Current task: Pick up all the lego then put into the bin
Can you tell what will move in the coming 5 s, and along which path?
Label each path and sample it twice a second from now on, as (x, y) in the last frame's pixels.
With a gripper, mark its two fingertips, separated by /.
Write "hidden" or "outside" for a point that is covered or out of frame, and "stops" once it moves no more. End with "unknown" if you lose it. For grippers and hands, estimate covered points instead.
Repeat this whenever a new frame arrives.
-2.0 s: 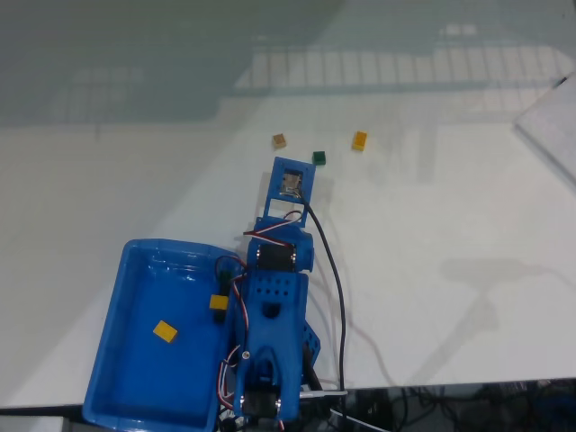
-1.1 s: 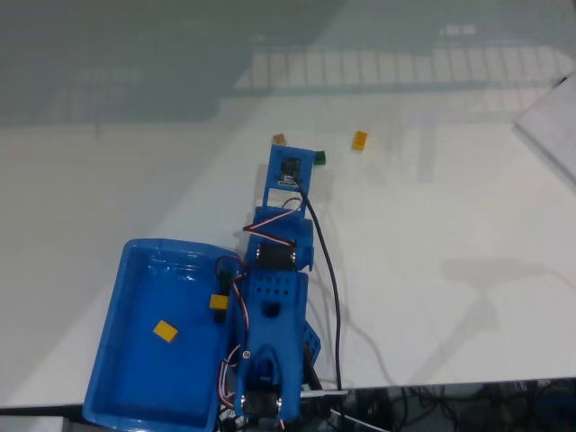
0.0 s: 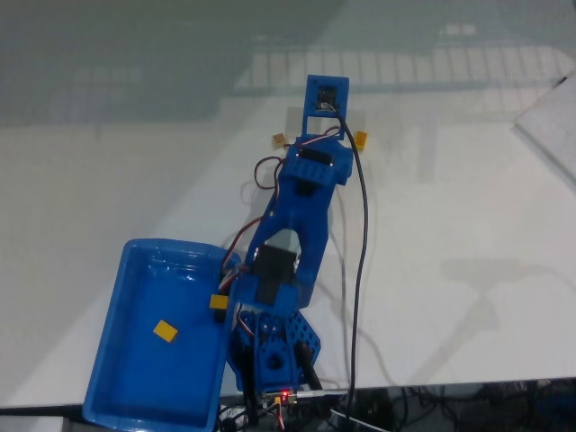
gripper: (332, 153)/(310, 150) (333, 153)/(312, 152) (332, 155)/(316, 155) (331, 154)/(324, 155) (321, 136)/(315, 136) (197, 150)/(190, 151) (160, 292)/(155, 298) (172, 281)/(137, 323) (232, 127)/(187, 133) (289, 127)/(249, 124) (299, 138)/(262, 136)

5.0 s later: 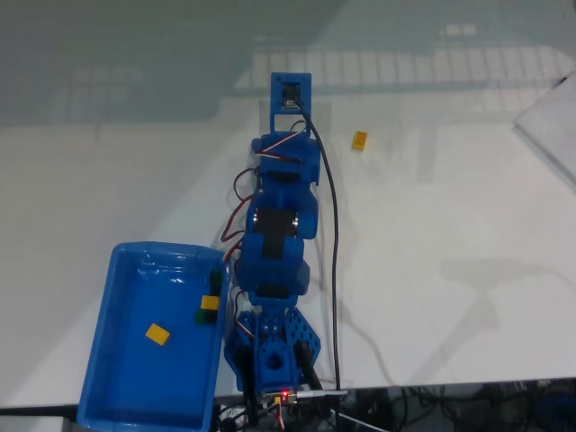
tan lego brick: hidden hidden hidden (215, 104) hidden hidden (203, 344) stops
gripper: (299, 138)/(262, 136) (299, 138)/(271, 137) (299, 137)/(290, 137) (282, 108)/(276, 107) (141, 173)/(134, 176) (152, 300)/(147, 306) (161, 301)/(135, 335) (238, 111)/(200, 116) (368, 116)/(335, 106) (372, 133)/(341, 124) (371, 137)/(341, 130)

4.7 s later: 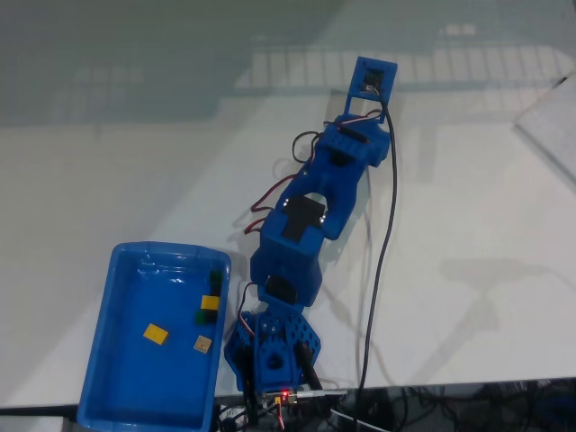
yellow lego brick: hidden hidden hidden hidden hidden (254, 109) (174, 194) (180, 262) (186, 330) (187, 344) (187, 344)
gripper: (373, 133)/(342, 125) (372, 136)/(342, 130) (374, 138)/(346, 132) (373, 137)/(367, 136) (367, 114)/(361, 113) (252, 68)/(245, 66) (151, 236)/(145, 239) (166, 310)/(162, 315) (165, 309)/(131, 353) (201, 164)/(164, 172) (284, 167)/(284, 167)

